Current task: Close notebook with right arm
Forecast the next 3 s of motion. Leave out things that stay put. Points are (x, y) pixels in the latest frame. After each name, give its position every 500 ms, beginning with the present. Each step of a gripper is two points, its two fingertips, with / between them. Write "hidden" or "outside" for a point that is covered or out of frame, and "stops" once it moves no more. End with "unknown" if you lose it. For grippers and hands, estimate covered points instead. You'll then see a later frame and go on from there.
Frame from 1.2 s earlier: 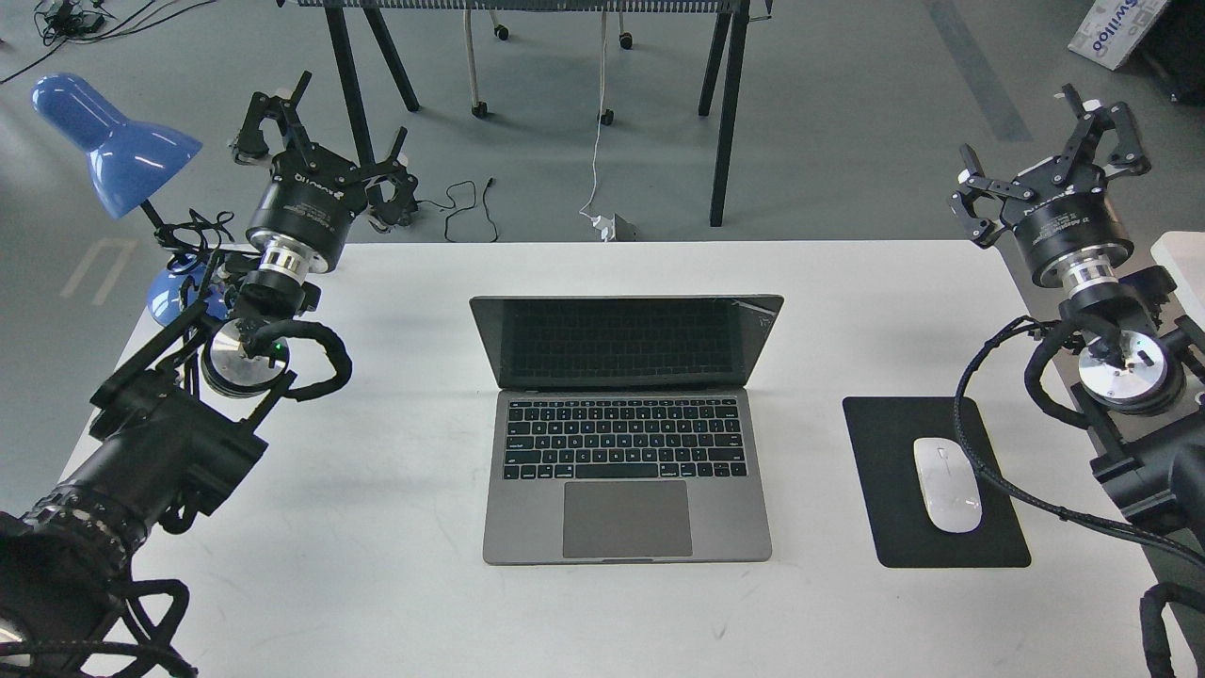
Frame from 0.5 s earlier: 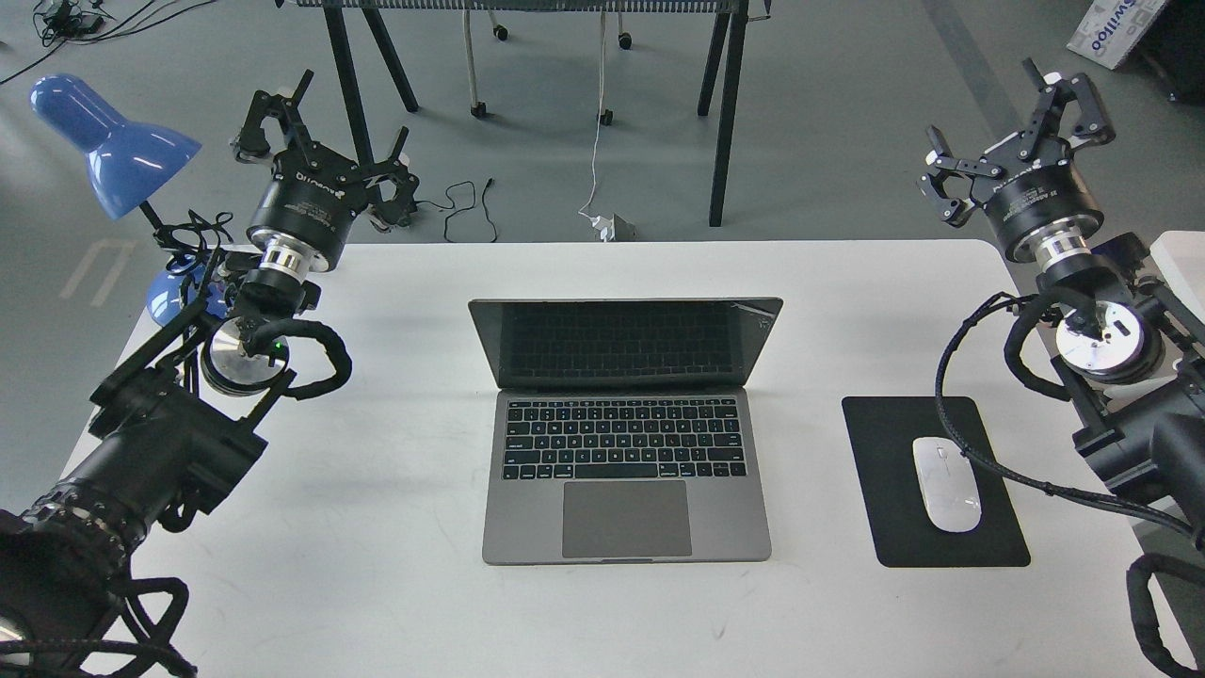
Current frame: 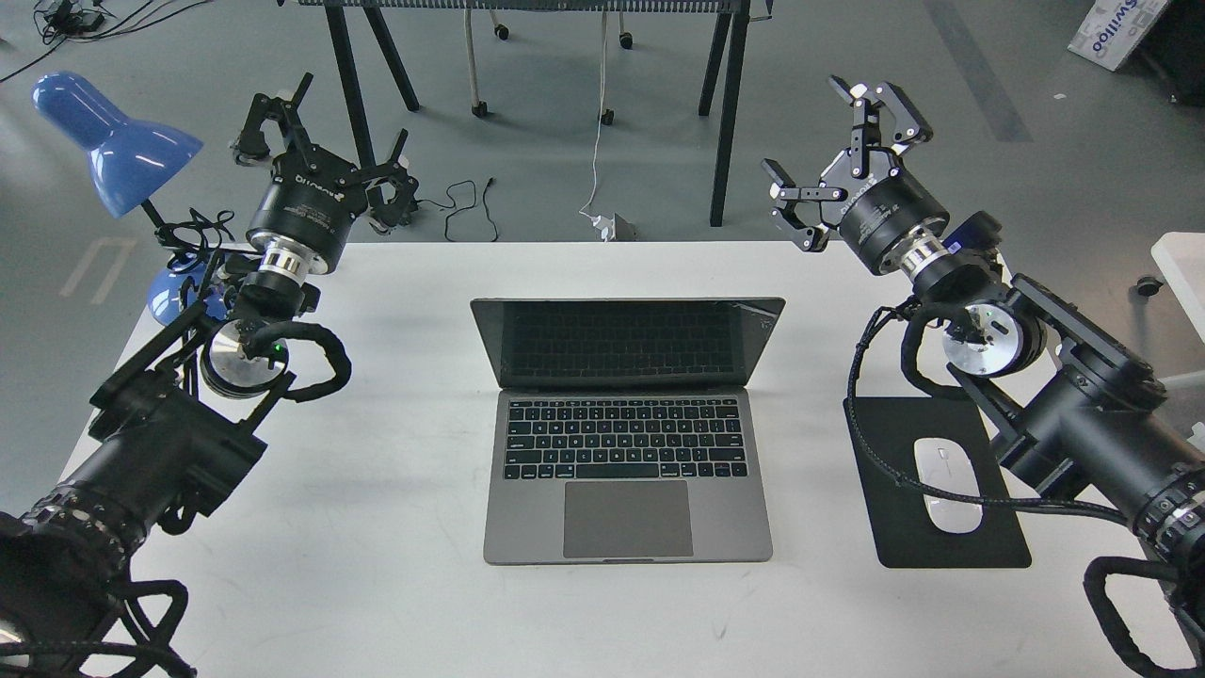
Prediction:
grey laptop: (627, 429) (627, 455) (627, 473) stops
robot's right gripper: (818, 94)/(759, 170) (774, 211)/(726, 287) (742, 328)/(718, 403) (730, 405)/(722, 477) (729, 425)/(725, 496) (796, 250)/(758, 324) (997, 68)/(905, 136)

